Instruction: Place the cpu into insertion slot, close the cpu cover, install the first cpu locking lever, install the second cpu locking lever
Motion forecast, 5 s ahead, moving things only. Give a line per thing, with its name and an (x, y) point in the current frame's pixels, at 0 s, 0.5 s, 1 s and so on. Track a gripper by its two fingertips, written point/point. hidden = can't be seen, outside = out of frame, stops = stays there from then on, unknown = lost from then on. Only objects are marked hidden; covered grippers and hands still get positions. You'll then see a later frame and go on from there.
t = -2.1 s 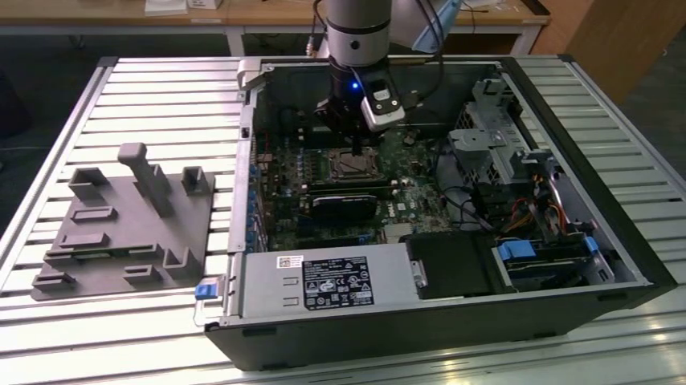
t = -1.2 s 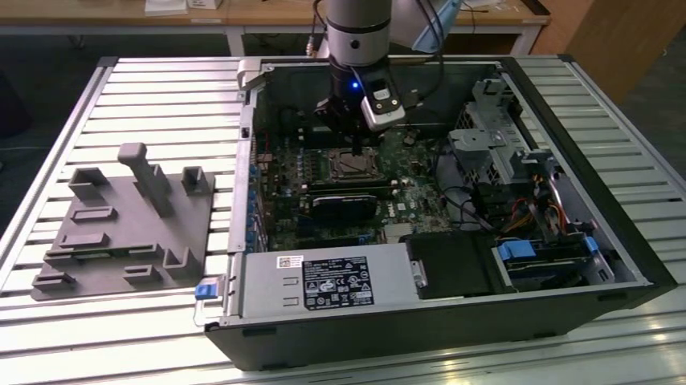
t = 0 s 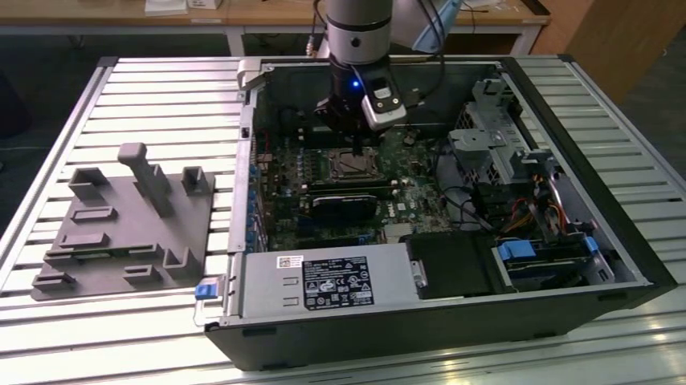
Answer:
gripper: (359, 157)/(358, 157) (359, 160)/(359, 160) (360, 164)/(360, 164) (361, 169)/(361, 169) (362, 174)/(362, 174) (358, 174)/(358, 174) (353, 173)/(352, 173) (349, 175)/(349, 174) (347, 176)/(347, 176) stops

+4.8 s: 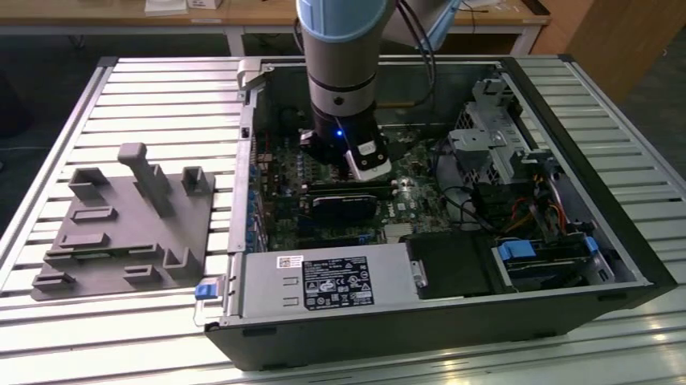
gripper: (346, 180)/(345, 180) (342, 180)/(341, 180) (338, 182)/(338, 182) (336, 184)/(335, 184) (334, 184)/(334, 184) (333, 182)/(333, 182) (332, 182)/(331, 182) (330, 181)/(330, 181) (329, 182)/(329, 182) (329, 180)/(329, 180) (330, 175)/(329, 175)

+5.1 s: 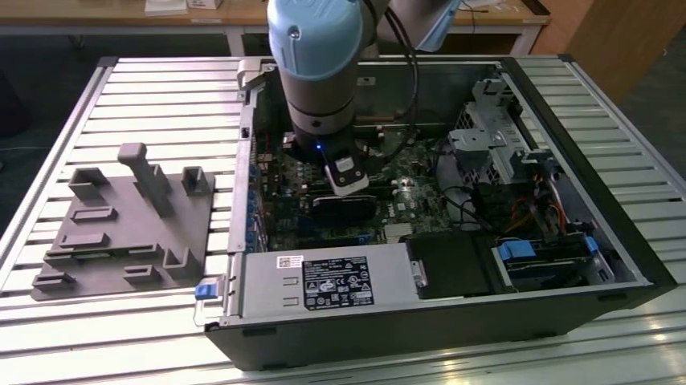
gripper: (330, 175)/(329, 175) (332, 175)/(332, 175) (339, 178)/(338, 178) (348, 180)/(348, 180) (356, 181)/(356, 181) (358, 179)/(357, 179) (358, 175)/(357, 174) (358, 170)/(358, 170) (358, 165)/(358, 165) stops

